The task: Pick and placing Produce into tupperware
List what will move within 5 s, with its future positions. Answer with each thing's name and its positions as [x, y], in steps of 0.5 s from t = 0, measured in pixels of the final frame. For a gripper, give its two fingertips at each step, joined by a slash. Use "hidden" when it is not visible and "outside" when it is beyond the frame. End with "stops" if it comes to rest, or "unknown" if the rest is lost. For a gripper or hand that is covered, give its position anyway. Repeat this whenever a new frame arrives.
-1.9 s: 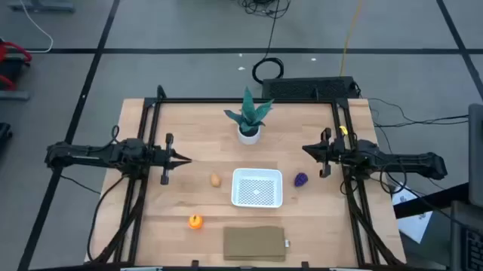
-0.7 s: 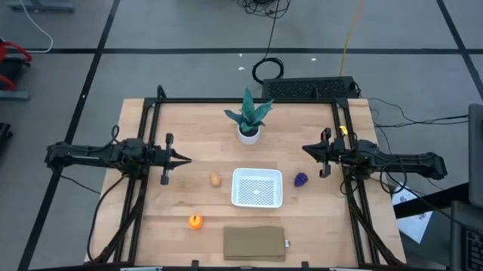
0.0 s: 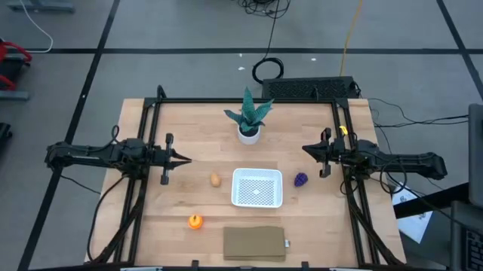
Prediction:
robot's left gripper: [192, 160]/[192, 162] [192, 160]/[192, 162] [192, 160]/[192, 162] [192, 160]/[192, 162] [191, 155]/[191, 156] [196, 150]/[196, 151] [208, 152]/[208, 153] [218, 153]/[218, 154] [224, 158]/[223, 160] [221, 165]/[220, 166] [219, 177]/[218, 178]

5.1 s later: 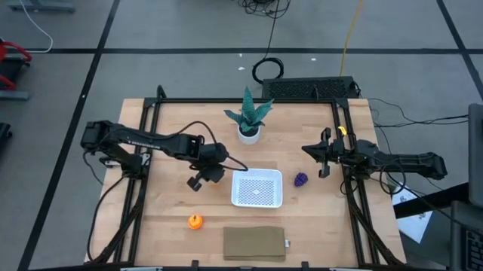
tan toy potato: [215, 180] [215, 180] [215, 180] hidden hidden hidden hidden hidden hidden hidden [225, 169]
robot's left gripper: [219, 177]/[217, 179] [224, 174]/[214, 187] [226, 170]/[214, 186] [221, 174]/[208, 187] [224, 173]/[211, 186] [224, 176]/[210, 188] [222, 179]/[213, 187] [222, 179]/[216, 185] [224, 171]/[219, 178] [225, 169]/[221, 178] [229, 160]/[227, 170]

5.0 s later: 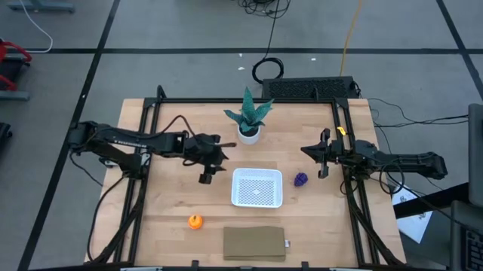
tan toy potato: [225, 169] [242, 174] hidden hidden hidden [258, 190] hidden hidden hidden hidden hidden
robot's left gripper: [229, 160]/[227, 170] [247, 164]/[244, 174] [265, 179]/[261, 188] [263, 182]/[257, 190] [263, 179]/[258, 187] [261, 184]/[257, 192] [260, 185]/[256, 193] stops

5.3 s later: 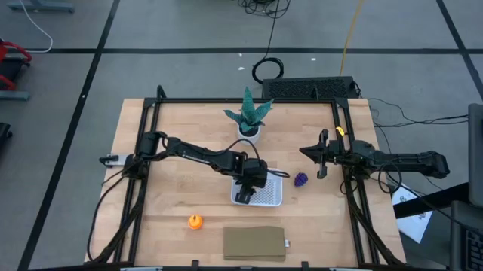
robot's left gripper: [258, 183]/[255, 191] [259, 180]/[255, 194] [263, 169]/[260, 180] [253, 159]/[253, 160] [248, 160]/[248, 160] [248, 165]/[248, 165] [248, 164]/[248, 165] [250, 155]/[250, 155] [253, 152]/[253, 152] [231, 144]/[231, 144] [222, 154]/[222, 154]

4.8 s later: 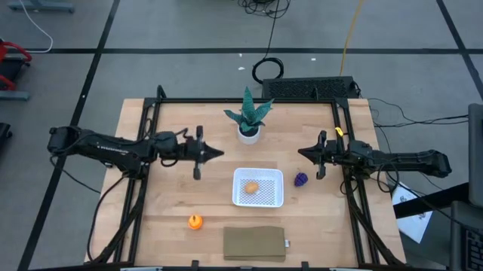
robot's left gripper: [224, 153]/[224, 153] [209, 151]/[209, 151] [197, 153]/[197, 153] [198, 158]/[198, 158] stops
robot's right gripper: [298, 151]/[298, 151] [298, 151]/[298, 151] [298, 151]/[298, 151] [298, 151]/[298, 151] [298, 151]/[298, 151] [299, 149]/[299, 149] [297, 155]/[297, 155] [296, 165]/[296, 165] [302, 170]/[302, 170] [302, 173]/[300, 170] [302, 178]/[296, 166]

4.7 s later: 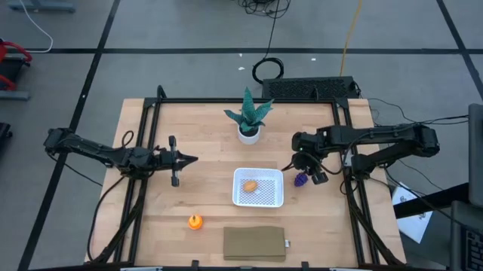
purple toy grapes: [300, 180] [300, 180] [300, 180] [300, 180] [300, 180] hidden hidden hidden hidden hidden [295, 164]
robot's right gripper: [303, 175]/[299, 168] [301, 180]/[295, 166] [303, 184]/[297, 168] [304, 189]/[295, 173] [304, 188]/[295, 173] [304, 189]/[297, 174] [302, 187]/[298, 177] [300, 186]/[296, 177] [298, 183]/[294, 174] [302, 175]/[299, 164] [296, 172]/[294, 162]

